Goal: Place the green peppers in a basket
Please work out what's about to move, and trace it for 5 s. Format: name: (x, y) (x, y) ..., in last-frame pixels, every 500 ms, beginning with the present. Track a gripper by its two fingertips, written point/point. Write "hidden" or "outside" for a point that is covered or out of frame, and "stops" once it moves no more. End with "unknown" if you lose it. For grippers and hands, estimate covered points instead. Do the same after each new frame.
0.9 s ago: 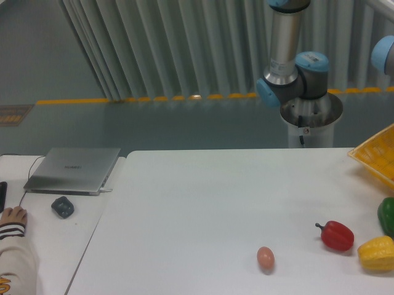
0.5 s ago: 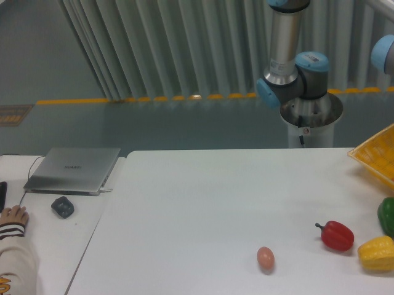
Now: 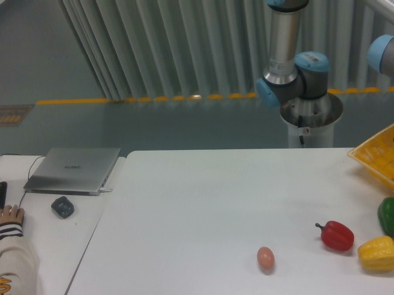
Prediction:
green bell pepper: (390, 216) (390, 216) (390, 216) (390, 216) (390, 216) (391, 217) (393, 218) (392, 203) (390, 187) hidden hidden
gripper: outside outside/(379, 171) outside/(373, 177) outside/(375, 195) outside/(381, 202) outside/(383, 209) outside/(387, 215) outside/(392, 212) outside/(386, 186) outside outside

